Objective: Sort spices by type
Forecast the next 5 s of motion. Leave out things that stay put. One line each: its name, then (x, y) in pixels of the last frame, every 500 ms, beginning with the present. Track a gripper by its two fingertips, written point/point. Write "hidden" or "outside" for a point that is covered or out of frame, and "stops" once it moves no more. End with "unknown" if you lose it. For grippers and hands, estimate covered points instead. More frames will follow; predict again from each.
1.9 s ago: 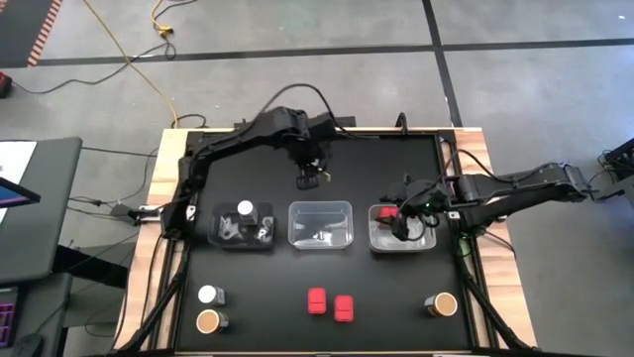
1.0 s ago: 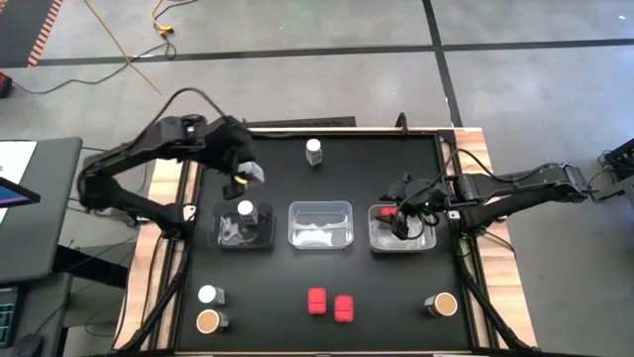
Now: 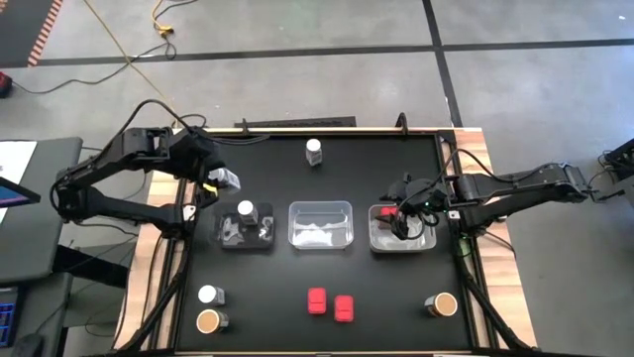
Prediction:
white-capped spice bottle: (225, 180) (225, 180) (220, 183) (212, 194) (214, 207) (222, 217) (230, 221) (231, 218) stops
robot's left gripper: (223, 173)/(226, 187) (223, 173)/(226, 187) (217, 175)/(219, 189) (210, 187)/(212, 200) (216, 200)/(215, 213) (221, 207)/(219, 220) (229, 211)/(227, 224) (233, 209)/(231, 222) stops

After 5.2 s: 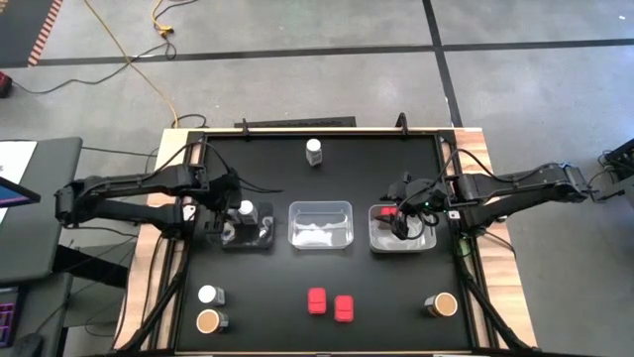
robot's left gripper: (234, 206)/(231, 219) (235, 206)/(233, 218) (235, 208)/(233, 220) (235, 207)/(233, 219) (235, 206)/(233, 220) (235, 205)/(232, 221) (232, 200)/(230, 217) (228, 196)/(229, 212) (237, 202)/(242, 215) (245, 207)/(248, 223) (244, 213)/(246, 228)
robot's right gripper: (375, 218)/(379, 199) (375, 218)/(379, 199) (375, 219)/(379, 199) (375, 219)/(379, 199) (375, 218)/(379, 199) (375, 218)/(379, 199) (375, 218)/(379, 199) (375, 219)/(379, 199) (374, 219)/(379, 200) (365, 222)/(372, 206) (354, 237)/(368, 222)

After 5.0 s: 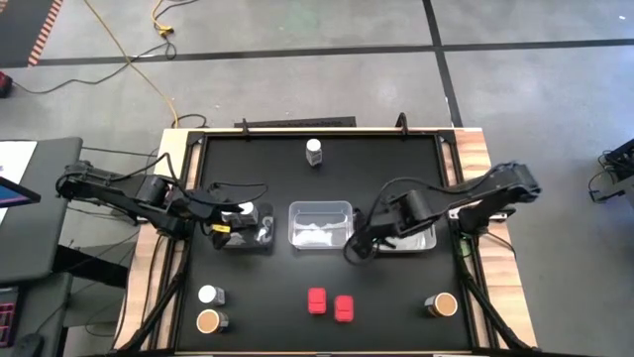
robot's right gripper: (354, 237)/(368, 222) (345, 267)/(366, 261) (342, 292)/(365, 293) (330, 311)/(352, 312) (336, 312)/(359, 312) (336, 309)/(358, 308) (334, 311)/(356, 309) (329, 313)/(355, 310) (331, 313)/(356, 310) stops

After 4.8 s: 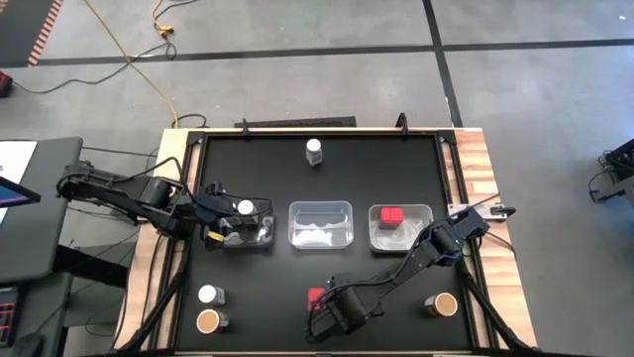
red-lidded spice tin: hidden hidden hidden hidden (392, 239) (413, 223) (420, 212) (419, 213) (418, 216) (415, 217) (413, 217)
robot's right gripper: (334, 312)/(359, 310) (338, 312)/(357, 311) (343, 316)/(360, 311) (353, 306)/(369, 297) (378, 263)/(390, 249) (429, 227)/(434, 210) (436, 219)/(436, 202) (429, 219)/(428, 203) (426, 225)/(424, 209) (420, 224)/(419, 209) (417, 226)/(415, 211)

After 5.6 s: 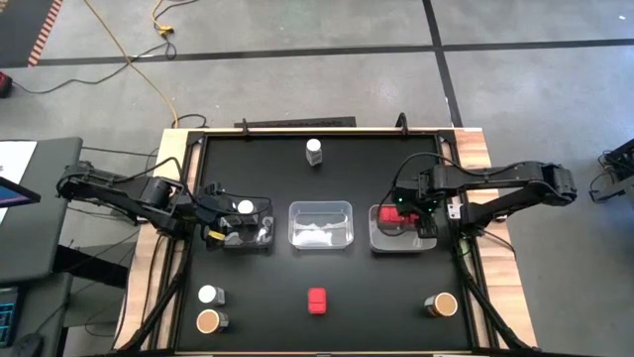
robot's right gripper: (418, 225)/(416, 210) (417, 226)/(416, 211) (418, 226)/(416, 211) (419, 226)/(416, 211) (419, 226)/(416, 210) (418, 226)/(416, 210) (419, 228)/(416, 208) (417, 228)/(414, 207) (415, 226)/(413, 205) (417, 225)/(415, 203) (415, 239)/(412, 217)

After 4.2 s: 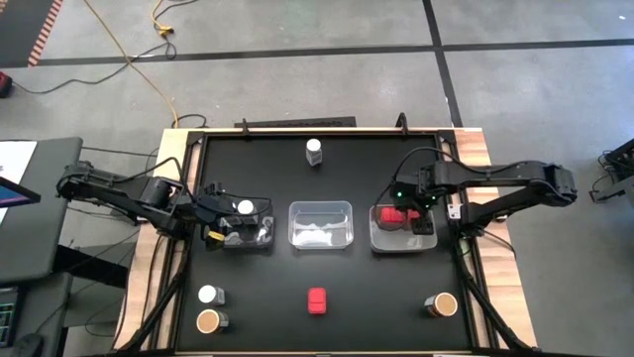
robot's right gripper: (412, 225)/(411, 204) (418, 230)/(415, 209) (414, 242)/(411, 221) (415, 248)/(413, 227) (415, 254)/(414, 233) (415, 250)/(414, 228) (415, 251)/(414, 230) (414, 249)/(414, 227) (412, 246)/(413, 224) (420, 248)/(420, 226) (423, 247)/(423, 225)

